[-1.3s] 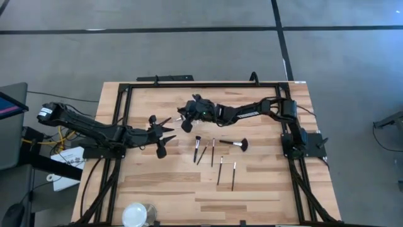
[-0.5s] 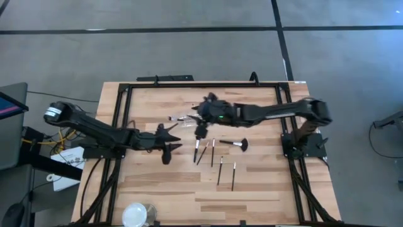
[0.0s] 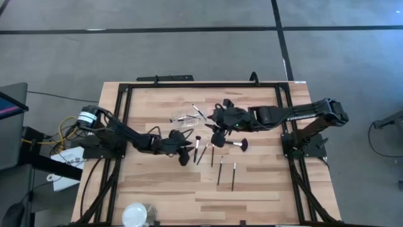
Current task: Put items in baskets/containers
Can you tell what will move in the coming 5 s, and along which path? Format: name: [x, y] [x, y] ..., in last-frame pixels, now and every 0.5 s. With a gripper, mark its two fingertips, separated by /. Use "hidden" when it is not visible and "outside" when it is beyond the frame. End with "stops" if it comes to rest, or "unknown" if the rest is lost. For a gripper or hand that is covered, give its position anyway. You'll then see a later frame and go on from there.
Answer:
black foundation brush: [196, 149] [195, 148] [194, 147] [193, 146] [190, 144] [188, 139] stops
robot's left gripper: [192, 143]/[194, 147] [196, 144]/[198, 148] [193, 146]/[195, 151] [192, 148]/[192, 149] [192, 142]/[192, 144] [189, 137]/[189, 139] stops
robot's right gripper: [206, 124]/[208, 119] [206, 137]/[207, 131] [206, 138]/[207, 133] [211, 144]/[212, 138] [210, 143]/[211, 137] [199, 145]/[200, 138] [194, 143]/[195, 135] [194, 143]/[196, 135] [192, 141]/[193, 134] stops

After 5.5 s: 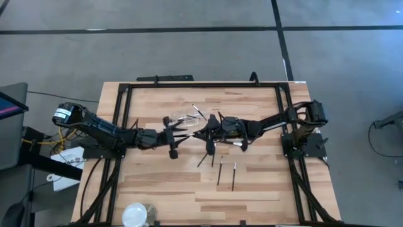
black foundation brush: [190, 135] [198, 124] [198, 122] [199, 119] [198, 118] [195, 118] stops
black fan brush: [235, 144] [235, 144] [235, 144] [235, 144] [235, 144] [235, 144] [235, 144] [235, 144] [235, 144] [231, 145] [221, 148]
robot's left gripper: [188, 130]/[189, 136] [183, 118]/[187, 127] [184, 119]/[187, 127] [184, 120]/[187, 128] [185, 121]/[187, 128] [186, 124]/[189, 132] [186, 127]/[189, 135] [188, 132]/[189, 140] [188, 132]/[189, 140] [189, 133]/[190, 141] [195, 147]/[195, 155]
robot's right gripper: [193, 135]/[193, 135] [200, 124]/[200, 123] [206, 110]/[206, 109] [201, 116]/[201, 116] [200, 116]/[201, 114] [212, 123]/[214, 118] [237, 129]/[239, 124] [231, 138]/[232, 134] [230, 147]/[232, 139] [228, 146]/[228, 145] [212, 147]/[212, 146]

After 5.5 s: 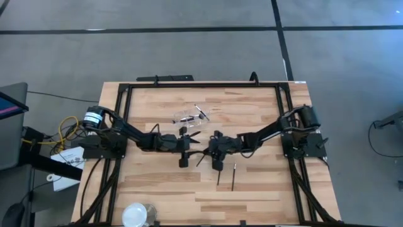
black fan brush: [205, 152] [200, 154] [201, 153] [200, 148] [196, 125] [191, 116] [191, 115] [193, 117] [202, 114] [214, 111] [221, 108]
robot's left gripper: [200, 144]/[200, 152] [199, 147]/[198, 155] [199, 152]/[198, 153] [199, 150]/[199, 151] [184, 127]/[185, 129] [181, 121]/[181, 122] [180, 120]/[181, 121] [182, 123]/[183, 124] [182, 121]/[183, 124] [181, 121]/[183, 124] [183, 123]/[185, 126]
robot's right gripper: [204, 153]/[204, 152] [199, 155]/[199, 153] [199, 154]/[199, 152] [199, 146]/[199, 142] [213, 129]/[215, 124] [192, 122]/[194, 118] [191, 118]/[192, 115] [191, 117]/[192, 113] [191, 117]/[191, 116] [196, 114]/[196, 113] [214, 108]/[215, 107]

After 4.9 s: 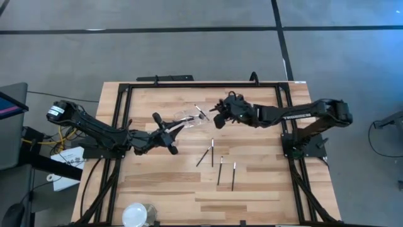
black fan brush: [223, 108] [216, 111] [209, 113] [204, 115] stops
short thin makeup brush: [204, 156] [204, 156] [204, 156] [204, 156] [204, 155] [203, 156] [203, 156] [201, 155] [194, 151] [191, 147] [192, 147]
thin brown makeup brush: [213, 153] [213, 153] [213, 153] [213, 153] [213, 153] [215, 153] [236, 162] [241, 163] stops
thin black makeup brush: [220, 171] [220, 171] [220, 171] [220, 171] [220, 171] [220, 171] [225, 176] [227, 179] stops
robot's left gripper: [182, 122]/[184, 125] [186, 128]/[188, 131] [193, 143]/[193, 147] [198, 153]/[199, 158] [203, 154]/[204, 160] [198, 156]/[199, 159] [199, 155]/[200, 159] [197, 157]/[197, 157] [192, 152]/[192, 152] [188, 148]/[188, 148] [189, 147]/[189, 148]
robot's right gripper: [215, 106]/[216, 106] [209, 111]/[211, 109] [207, 111]/[210, 108] [201, 115]/[205, 109] [201, 115]/[205, 110] [201, 116]/[205, 110] [201, 116]/[205, 111] [201, 141]/[201, 135] [203, 148]/[203, 143] [197, 147]/[198, 142] [198, 148]/[199, 143]

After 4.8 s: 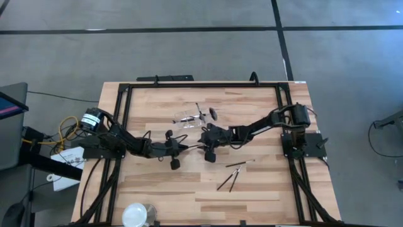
short thin makeup brush: [191, 147] [193, 146] [193, 147] [193, 147] [193, 143] [202, 139] [196, 131] [190, 124] stops
robot's left gripper: [188, 148]/[188, 148] [189, 147]/[189, 148] [190, 147]/[190, 147] [190, 146]/[190, 147] [189, 139]/[190, 142] [179, 122]/[181, 127] [169, 125]/[171, 129] stops
robot's right gripper: [197, 148]/[198, 143] [199, 147]/[200, 142] [199, 147]/[199, 142] [199, 146]/[199, 146] [200, 146]/[200, 145] [205, 124]/[205, 124] [205, 109]/[205, 109] [203, 104]/[203, 104] [200, 107]/[198, 106] [208, 105]/[208, 103] [232, 137]/[232, 134]

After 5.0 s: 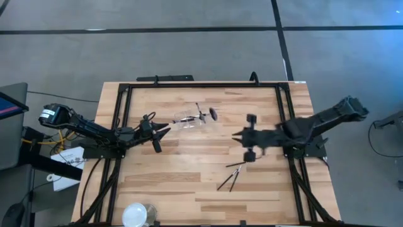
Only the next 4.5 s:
thin brown makeup brush: [241, 163] [241, 163] [240, 161] [240, 160] [239, 158] [212, 156] [192, 157] [187, 158] [186, 157] [186, 154]
robot's left gripper: [169, 125]/[171, 129] [169, 125]/[171, 128] [169, 125]/[171, 128] [169, 125]/[171, 128] [174, 130]/[174, 134] [188, 145]/[187, 149] [190, 152]/[190, 155] [190, 158]/[190, 161] [190, 159]/[190, 160] [191, 155]/[191, 156]
robot's right gripper: [232, 137]/[232, 134] [236, 150]/[236, 148] [239, 165]/[239, 158] [248, 163]/[248, 158] [247, 159]/[247, 158] [219, 156]/[219, 156] [198, 159]/[198, 159] [197, 158]/[197, 157] [196, 159]/[196, 158] [196, 156]/[196, 153]

